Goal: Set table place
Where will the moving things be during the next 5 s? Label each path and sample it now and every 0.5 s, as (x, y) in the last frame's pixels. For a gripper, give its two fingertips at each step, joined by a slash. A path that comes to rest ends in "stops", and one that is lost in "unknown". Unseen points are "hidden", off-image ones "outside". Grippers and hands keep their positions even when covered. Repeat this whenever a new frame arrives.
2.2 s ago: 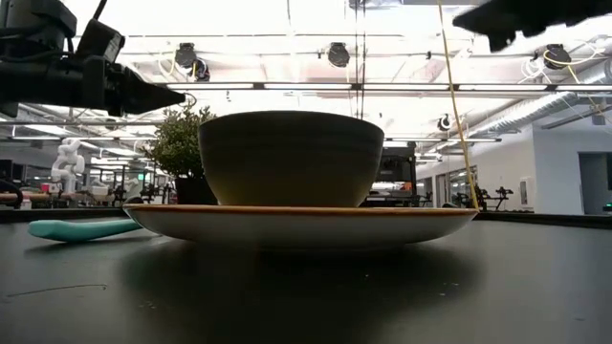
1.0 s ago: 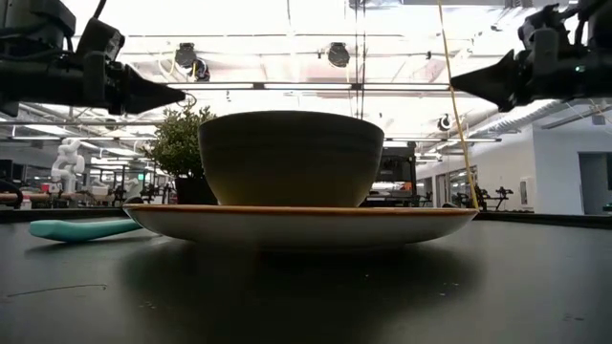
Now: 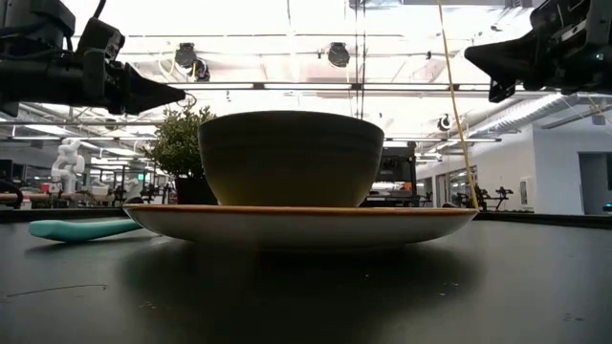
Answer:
left gripper: (185, 94)/(185, 97) (178, 46)/(177, 51) (165, 41)/(170, 58) (152, 36)/(164, 66) (146, 42)/(158, 83) (151, 64)/(155, 112) (146, 95)/(140, 144) (110, 135)/(96, 168) (97, 164)/(81, 184) (97, 197)/(75, 208) (98, 204)/(74, 214)
right gripper: (465, 51)/(465, 55) (464, 59)/(464, 63) (463, 64)/(464, 68) (463, 70)/(464, 73) (463, 73)/(464, 77) stops

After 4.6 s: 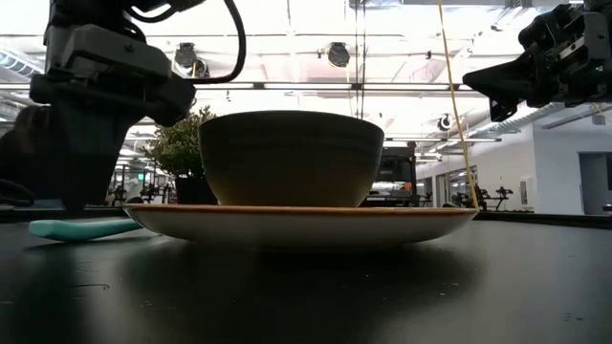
spoon with teal handle: (107, 228) (107, 228) (107, 228) (107, 228) (107, 227) (122, 227) (164, 148) (205, 68) (217, 45) (220, 36) (217, 6)
grey ribbed bowl: (291, 162) (291, 162) (291, 162) (291, 162) (291, 162) (342, 155) stops
white plate with orange rim: (301, 226) (301, 226) (301, 226) (301, 226) (301, 226) (366, 230) stops
left gripper: (98, 204)/(74, 213) (98, 204)/(75, 214) (99, 220)/(77, 226) (92, 238)/(78, 234) (82, 243)/(83, 237) (87, 241)/(88, 237) (138, 166)/(136, 162) (190, 91)/(184, 88) (204, 71)/(199, 69) (203, 66)/(197, 64) outside

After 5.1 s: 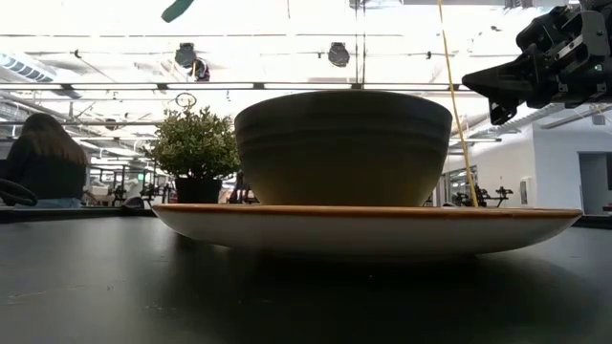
spoon with teal handle: (216, 0) hidden hidden hidden hidden (234, 0) (246, 3) (243, 28) (230, 46) (249, 47) (268, 51)
left gripper: outside outside outside outside outside (186, 4)/(203, 16) (189, 12)/(206, 27) (182, 33)/(193, 49) (168, 39)/(178, 55) (183, 35)/(192, 53) (199, 43)/(208, 58)

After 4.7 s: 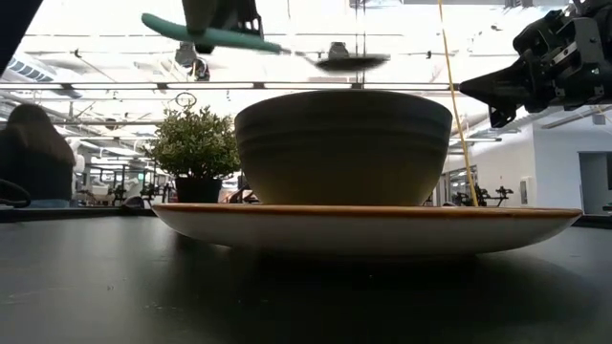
spoon with teal handle: (265, 46) (269, 54) (273, 59) (274, 48) (284, 86) (288, 111) (288, 117) (285, 122) (281, 127) (298, 124) (300, 127)
left gripper: (196, 33)/(204, 53) (202, 50)/(211, 61) (204, 63)/(216, 68) (199, 59)/(219, 64) (226, 87)/(242, 84) (234, 98)/(249, 93) (237, 100)/(253, 94) (238, 105)/(254, 100) (238, 111)/(254, 105) (260, 103)/(278, 98) (264, 108)/(283, 103)

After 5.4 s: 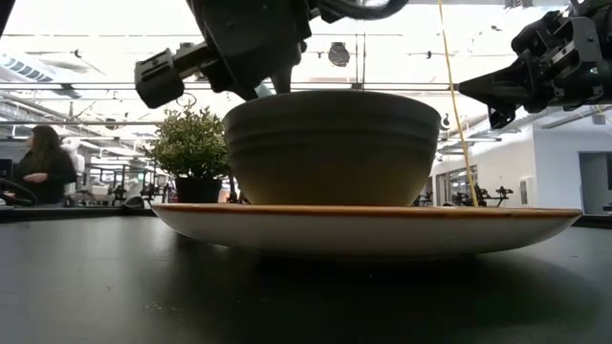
left gripper: (265, 114)/(286, 108) (269, 117)/(289, 110) (262, 116)/(284, 109) (255, 114)/(280, 107) (253, 114)/(279, 107) (263, 75)/(282, 60) outside outside outside outside (227, 6)/(226, 9)

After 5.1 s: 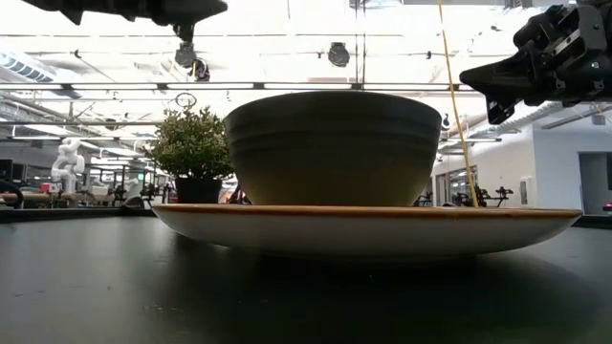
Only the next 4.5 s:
left gripper: (227, 6)/(226, 9) (199, 39)/(198, 44) (177, 73)/(175, 77) (172, 82)/(170, 86) (164, 57)/(162, 62) (163, 54)/(162, 60) (166, 64)/(165, 69) stops

